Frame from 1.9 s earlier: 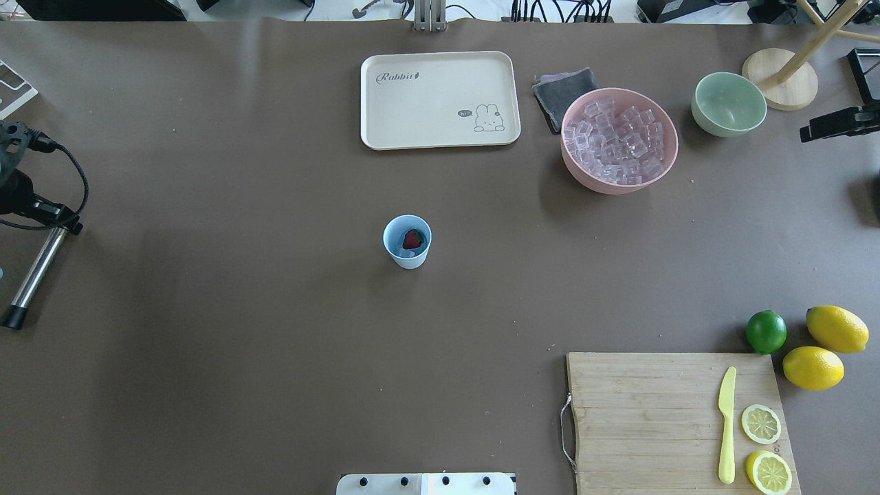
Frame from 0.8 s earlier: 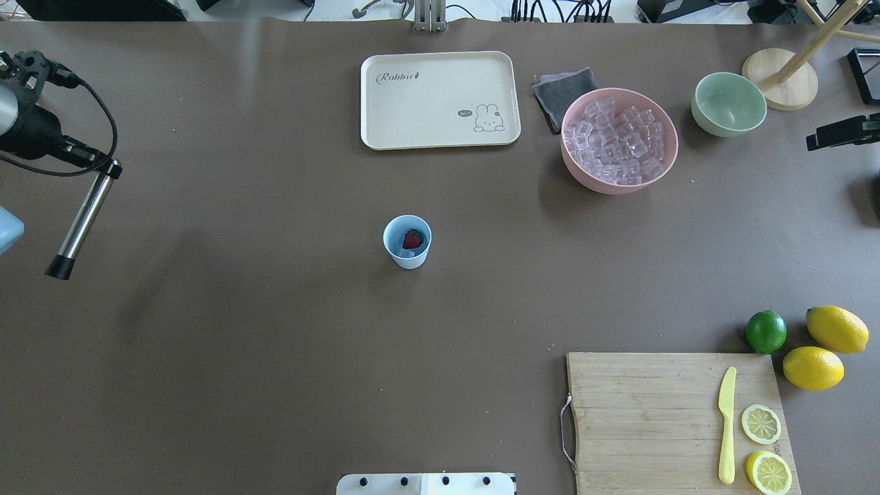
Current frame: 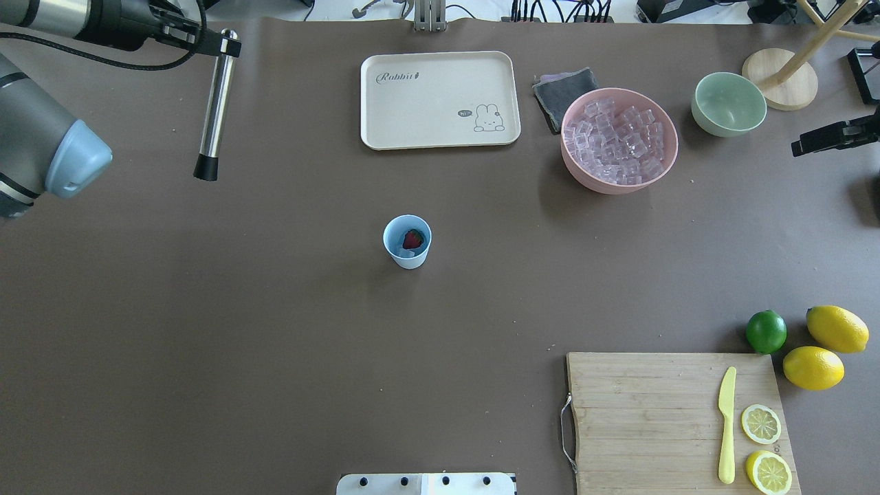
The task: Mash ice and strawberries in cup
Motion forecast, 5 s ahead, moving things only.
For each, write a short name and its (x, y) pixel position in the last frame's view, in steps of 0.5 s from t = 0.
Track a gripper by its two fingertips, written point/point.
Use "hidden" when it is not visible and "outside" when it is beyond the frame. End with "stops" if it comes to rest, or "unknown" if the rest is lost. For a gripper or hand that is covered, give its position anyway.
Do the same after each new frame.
steel muddler with black tip: (217, 106) (306, 130) (344, 143) (378, 155) (386, 159) (405, 179) (417, 190) (413, 190) stops
robot's left gripper: (227, 46)/(239, 51) (305, 67)/(317, 72) (361, 103)/(372, 109) (370, 97)/(381, 105) (377, 100)/(388, 110) (397, 127)/(409, 138) (411, 137)/(423, 148) (408, 139)/(420, 149) (403, 131)/(414, 142) (402, 136)/(414, 146) (406, 140)/(417, 150)

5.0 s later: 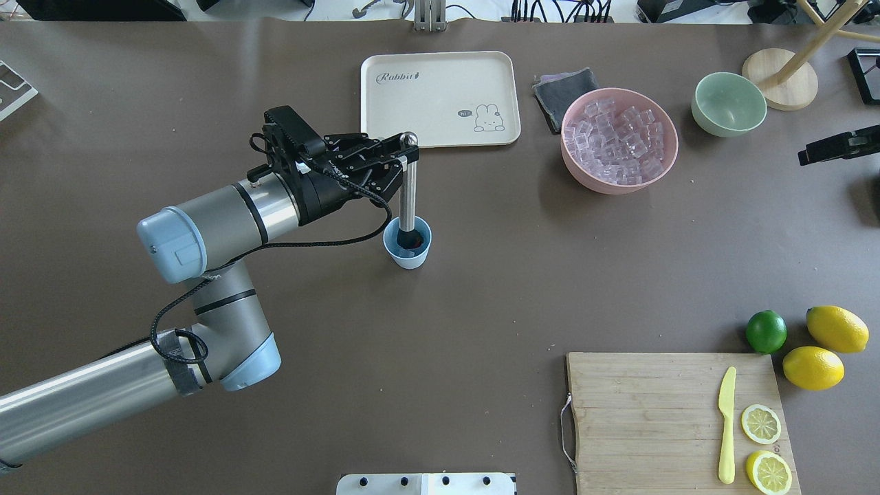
steel muddler with black tip: (408, 191) (412, 190) (411, 189) (410, 188) (409, 192) (413, 199) (399, 154) (302, 82) (121, 97) hidden hidden
robot's left gripper: (407, 140)/(418, 150) (410, 137)/(422, 146) (413, 130)/(425, 140) (406, 137)/(417, 147) (405, 142)/(416, 152) (409, 151)/(420, 159) (387, 94)/(398, 98) (289, 7)/(298, 4) (109, 40)/(117, 34) outside outside
robot's right gripper: (803, 159)/(858, 150) (803, 159)/(858, 150) (807, 163)/(862, 153) (813, 169)/(869, 159) (816, 171)/(872, 162) (821, 165)/(878, 156) (824, 161)/outside (817, 155)/(874, 145) (796, 134)/(852, 123) (783, 123)/(838, 110) (775, 131)/(829, 118)

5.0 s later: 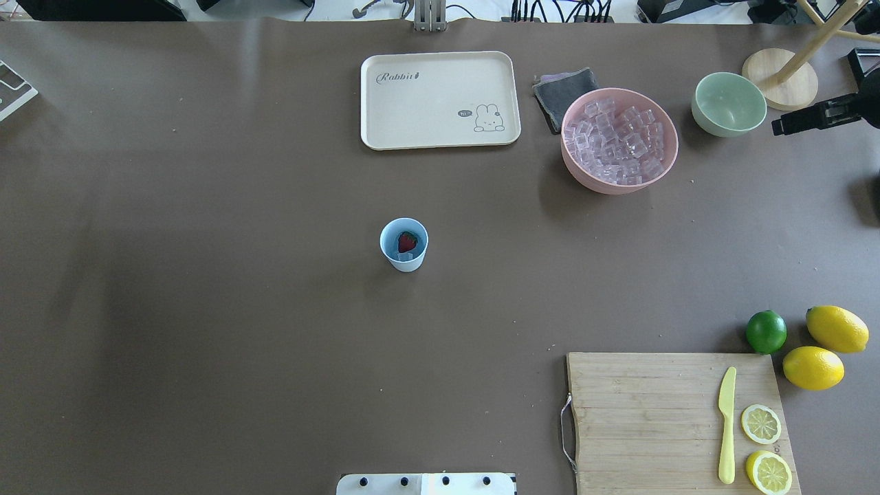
robot's left gripper: outside outside outside outside outside/(4, 188) outside outside outside outside outside outside/(12, 94)
robot's right gripper: (774, 132)/(828, 119) (757, 142)/(810, 127) (753, 143)/(805, 128) (745, 143)/(797, 127) (734, 143)/(784, 127) (724, 141)/(775, 124) (745, 111)/(799, 95) (818, 98)/(879, 80) (873, 139)/outside outside outside

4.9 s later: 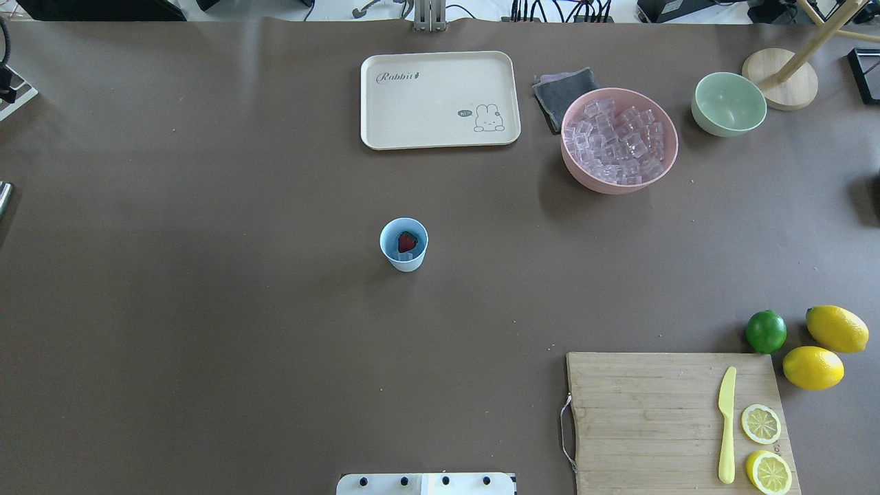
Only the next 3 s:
robot's left gripper: outside/(12, 97) outside outside outside outside outside outside
robot's right gripper: outside outside outside outside outside (877, 133)/outside (874, 120)/outside

